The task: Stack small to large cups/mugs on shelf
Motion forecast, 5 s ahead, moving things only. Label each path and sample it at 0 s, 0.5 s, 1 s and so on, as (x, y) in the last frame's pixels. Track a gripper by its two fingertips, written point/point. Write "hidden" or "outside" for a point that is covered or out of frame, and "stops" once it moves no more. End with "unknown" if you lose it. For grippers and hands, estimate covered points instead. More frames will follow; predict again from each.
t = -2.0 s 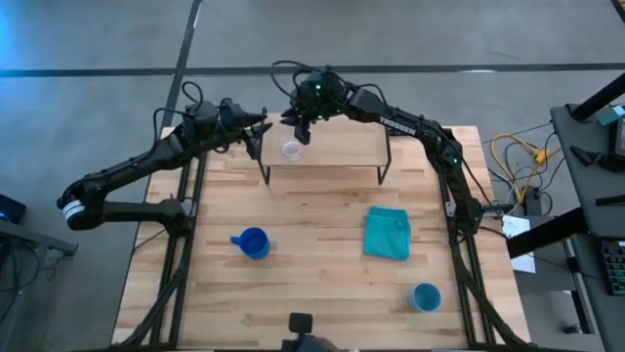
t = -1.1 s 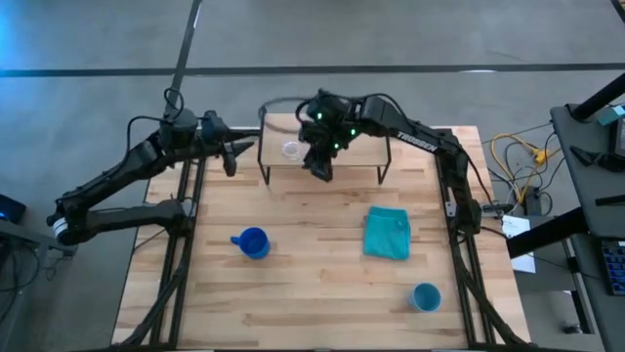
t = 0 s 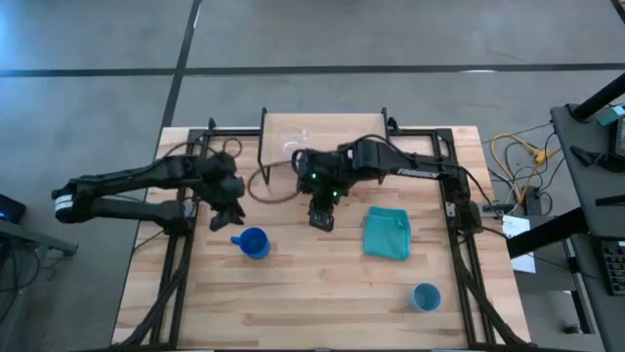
dark blue mug: (253, 242) (253, 242) (253, 242) (253, 242) (253, 242) (254, 242) (254, 241) (254, 240) (258, 241) (266, 234) (271, 229)
robot's left gripper: (244, 216)/(244, 222) (246, 219)/(246, 222) (244, 223)/(244, 226) (246, 228)/(246, 231) (252, 224)/(252, 227) (253, 222)/(254, 226) (255, 222)/(255, 225) (254, 224)/(255, 228) (258, 226)/(258, 226) (269, 217)/(269, 217) (277, 214)/(277, 214)
robot's right gripper: (309, 213)/(310, 207) (295, 218)/(296, 211) (291, 217)/(292, 211) (290, 216)/(291, 210) (290, 216)/(291, 210) (289, 216)/(291, 210) (290, 216)/(291, 210) (290, 216)/(291, 210) (290, 216)/(290, 210) (279, 231)/(276, 223) (285, 246)/(279, 235)

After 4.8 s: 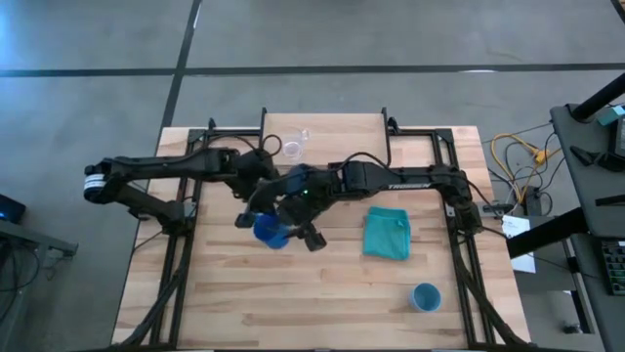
dark blue mug: (270, 230) (271, 228) (272, 227) (272, 225) (274, 220) (276, 214) (278, 209) stops
robot's left gripper: (275, 214)/(275, 214) (278, 210)/(278, 210) (278, 209)/(278, 209) (278, 208)/(278, 208) (284, 196)/(284, 196) stops
robot's right gripper: (280, 240)/(274, 229) (285, 241)/(280, 230) (285, 239)/(280, 228) (282, 239)/(277, 228) (292, 233)/(289, 221) (290, 231)/(285, 220) (290, 228)/(285, 217) (289, 226)/(285, 214) (287, 231)/(283, 220) stops

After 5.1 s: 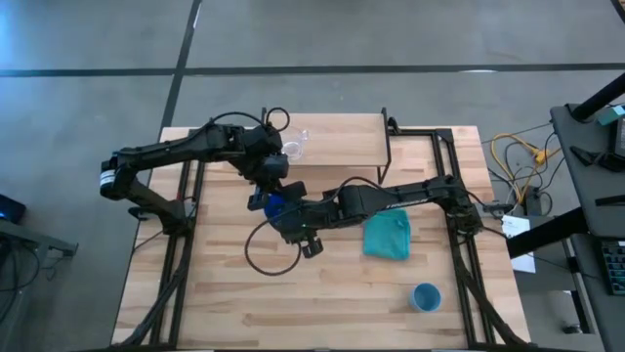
dark blue mug: (278, 208) (278, 207) (278, 206) (279, 205) (280, 204) (294, 186) (308, 167) (321, 149) (327, 144) stops
robot's left gripper: (283, 193)/(283, 193) (283, 193)/(283, 193) (284, 192)/(284, 192) (285, 189)/(285, 189) (285, 185)/(284, 191) (292, 158)/(291, 166) (292, 159)/(292, 167) (292, 161)/(292, 169) (291, 160)/(290, 168) (277, 148)/(277, 156) (274, 144)/(274, 153)
robot's right gripper: (285, 229)/(282, 218) (283, 223)/(280, 215) (282, 220)/(281, 219) (281, 218)/(281, 218) (282, 218)/(282, 218) (294, 208)/(294, 208) (305, 176)/(305, 176) (310, 154)/(310, 154) (319, 149)/(319, 149) stops

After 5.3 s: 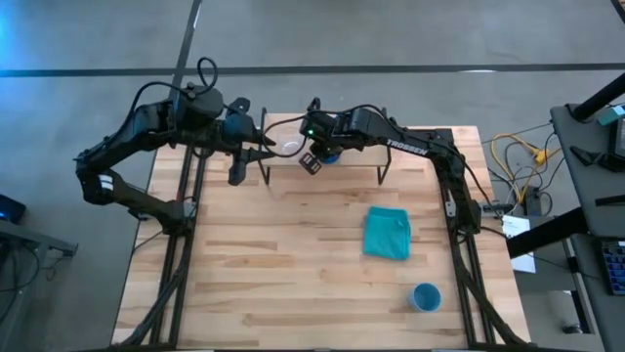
robot's left gripper: (275, 144)/(275, 153) (275, 144)/(275, 153) (271, 148)/(271, 156) (269, 146)/(270, 155) (270, 147)/(270, 155) (271, 147)/(271, 155) (288, 142)/(289, 150) (296, 142)/(298, 149) stops
robot's right gripper: (315, 150)/(317, 148) (310, 148)/(315, 143) (328, 161)/(332, 155) (351, 199)/(354, 191) (371, 231)/(373, 224) (406, 230)/(408, 224) (441, 257)/(442, 248) (439, 281)/(438, 271) (433, 285)/(433, 276) (431, 286)/(431, 277) (428, 288)/(428, 279)

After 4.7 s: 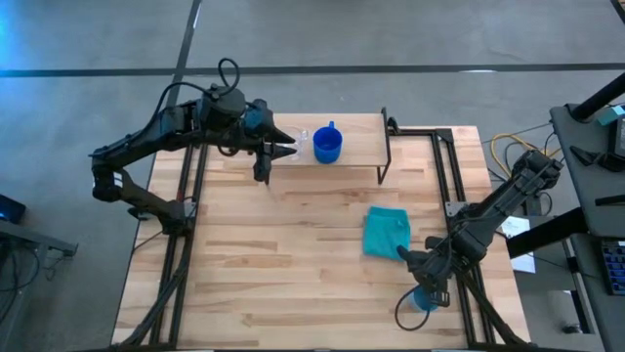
light blue cup: (425, 297) (423, 296) (422, 295) (420, 294) (397, 251) (382, 178) (369, 144) (368, 143) (366, 143) (367, 144) (370, 146)
robot's left gripper: (294, 141)/(295, 149) (294, 141)/(295, 149) (294, 141)/(295, 149) (294, 141)/(295, 149) (294, 141)/(295, 149) (294, 139)/(295, 147) (291, 120)/(294, 127) (286, 112)/(289, 120) stops
robot's right gripper: (427, 289)/(428, 280) (426, 287)/(426, 278) (423, 289)/(422, 281) (420, 283)/(420, 283) (403, 242)/(403, 242) (389, 170)/(389, 170) (374, 135)/(374, 135) (363, 124)/(363, 124) (368, 126)/(368, 126) (373, 135)/(373, 135) (375, 136)/(376, 135)

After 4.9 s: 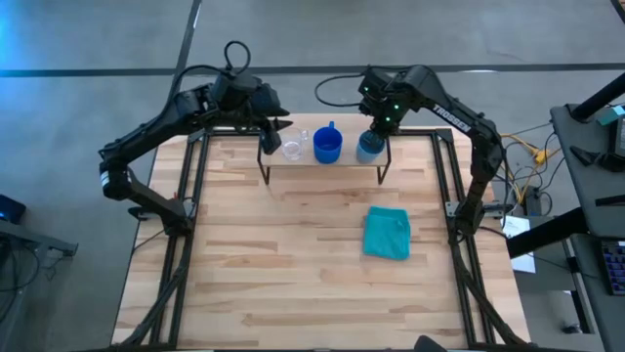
robot's right gripper: (375, 136)/(376, 135) (377, 134)/(380, 130) (371, 128)/(374, 123) (371, 121)/(374, 116) (370, 118)/(374, 113) (338, 126)/(340, 120) (329, 132)/(331, 126) (330, 130)/(333, 125) (334, 125)/(337, 119) (333, 120)/(336, 115) (313, 118)/(315, 112)

